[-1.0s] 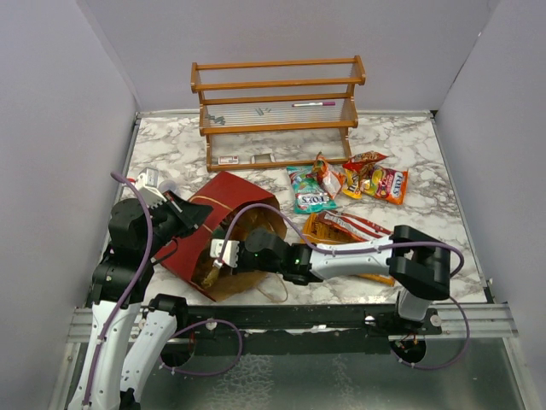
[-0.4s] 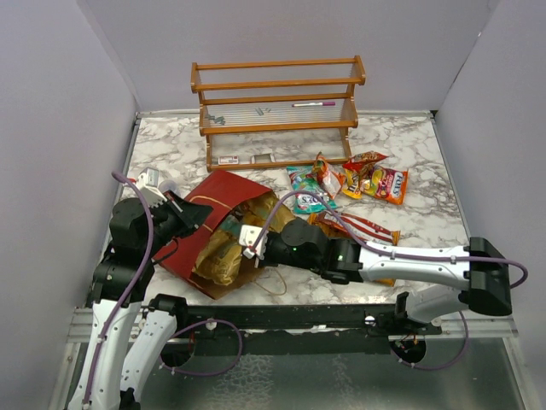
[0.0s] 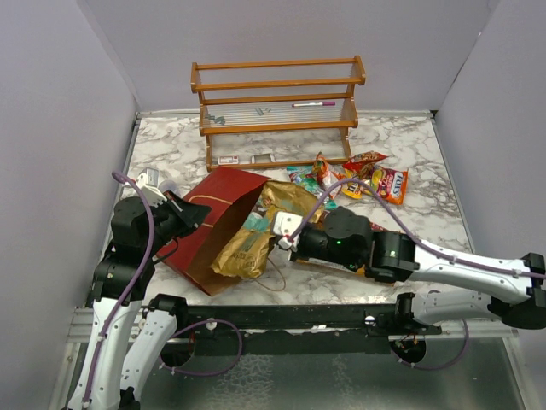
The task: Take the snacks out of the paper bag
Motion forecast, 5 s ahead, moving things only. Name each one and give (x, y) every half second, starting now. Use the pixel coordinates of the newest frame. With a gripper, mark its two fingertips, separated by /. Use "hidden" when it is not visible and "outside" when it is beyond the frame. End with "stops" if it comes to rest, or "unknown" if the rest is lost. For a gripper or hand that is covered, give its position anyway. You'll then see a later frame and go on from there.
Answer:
red paper bag: (218, 229) (218, 230) (220, 229) (220, 228) (221, 226) (227, 223) (232, 222) (219, 229) stops
gold snack bag: (264, 227) (316, 195) (372, 175) (380, 197) (377, 211) (375, 216) stops
robot's left gripper: (210, 207)/(210, 207) (210, 206)/(210, 206) (210, 206)/(210, 206) (209, 205)/(209, 205) (212, 201)/(212, 201) (223, 166)/(223, 166) (227, 146)/(227, 146) (201, 222)/(201, 222) (193, 214)/(193, 214) (177, 220)/(177, 220) (181, 215)/(181, 215)
robot's right gripper: (269, 235)/(270, 233) (317, 202)/(318, 201) (376, 157)/(377, 156) (364, 204)/(365, 204) (347, 203)/(373, 198) (339, 200)/(371, 188) (343, 199)/(375, 188) (320, 205)/(346, 190) (305, 210)/(326, 194) (301, 210)/(321, 196) (262, 207)/(268, 202)

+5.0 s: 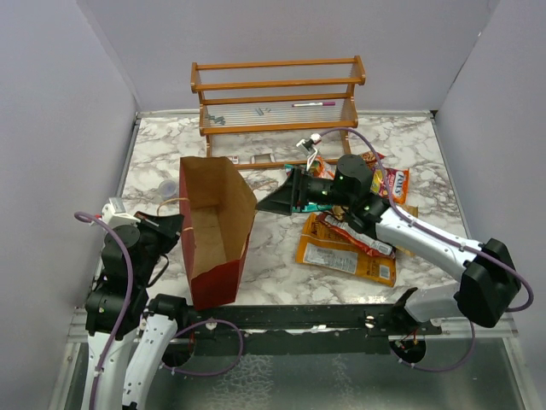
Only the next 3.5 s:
red paper bag: (216, 230) (225, 224) (242, 208) (224, 210) (222, 214) (216, 215) stops
robot's left gripper: (181, 215)/(181, 215) (185, 210)/(185, 210) (186, 202)/(186, 202) (189, 185)/(189, 185) (183, 191)/(189, 187) (155, 216)/(179, 196) (106, 184)/(138, 166) (114, 132)/(157, 133)
robot's right gripper: (258, 205)/(264, 200) (245, 173)/(246, 172) (243, 139)/(244, 138) (248, 152)/(249, 151) (252, 160)/(258, 156) (270, 160)/(290, 147) (337, 150)/(365, 133) (434, 149)/(471, 131)

